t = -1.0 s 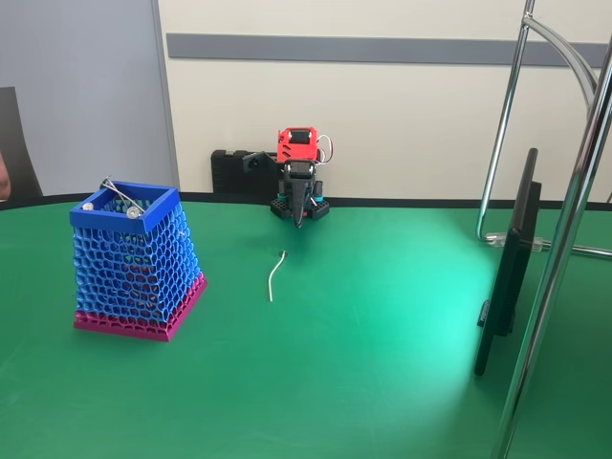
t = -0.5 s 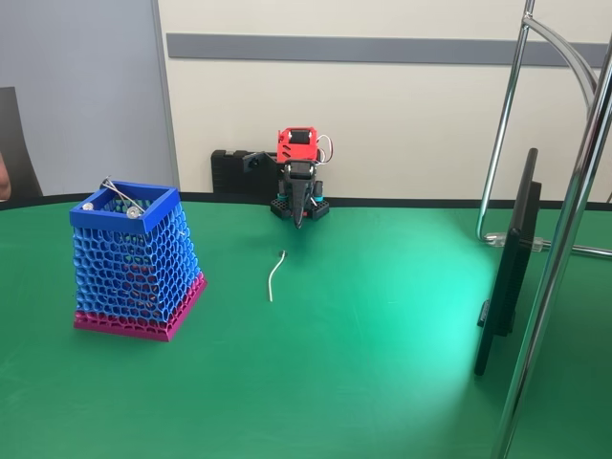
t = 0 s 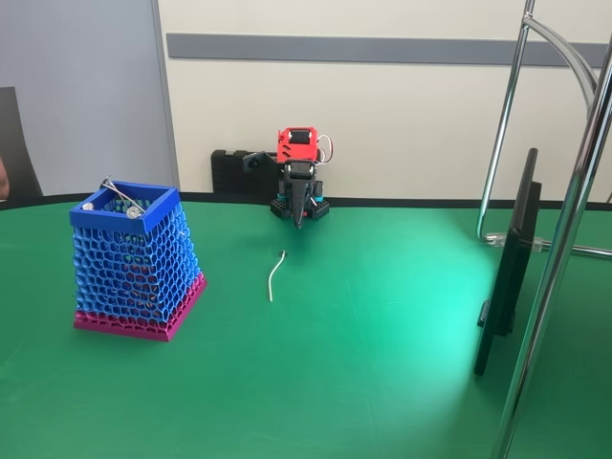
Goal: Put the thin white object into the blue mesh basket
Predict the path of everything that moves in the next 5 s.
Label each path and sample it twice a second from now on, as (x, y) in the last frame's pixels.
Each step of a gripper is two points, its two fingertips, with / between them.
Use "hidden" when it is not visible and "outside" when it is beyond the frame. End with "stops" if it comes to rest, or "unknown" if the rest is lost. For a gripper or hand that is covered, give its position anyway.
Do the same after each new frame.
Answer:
black robot gripper: (298, 227)/(298, 224) (298, 230)/(298, 227) (299, 227)/(300, 225) (295, 230)/(297, 228) (290, 236)/(293, 234) (285, 241)/(290, 240) (280, 246)/(289, 247) (278, 251)/(290, 252) (281, 255)/(291, 257) stops

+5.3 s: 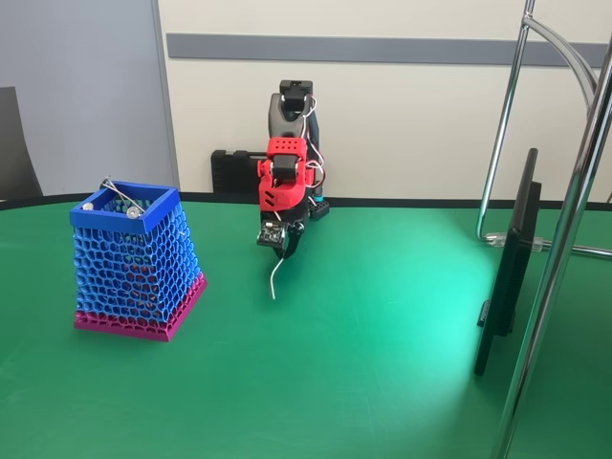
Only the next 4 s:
thin bent white pin: (276, 274) (285, 244) (256, 188) (211, 166) (172, 173) (132, 181) (128, 241) (132, 260) (132, 260)
black robot gripper: (283, 258)/(287, 258) (301, 242)/(305, 243) (288, 192)/(291, 194) (240, 163)/(243, 167) (184, 159)/(190, 167) (128, 156)/(136, 167) (107, 137)/(120, 151) (169, 141)/(179, 155) (261, 191)/(265, 192)

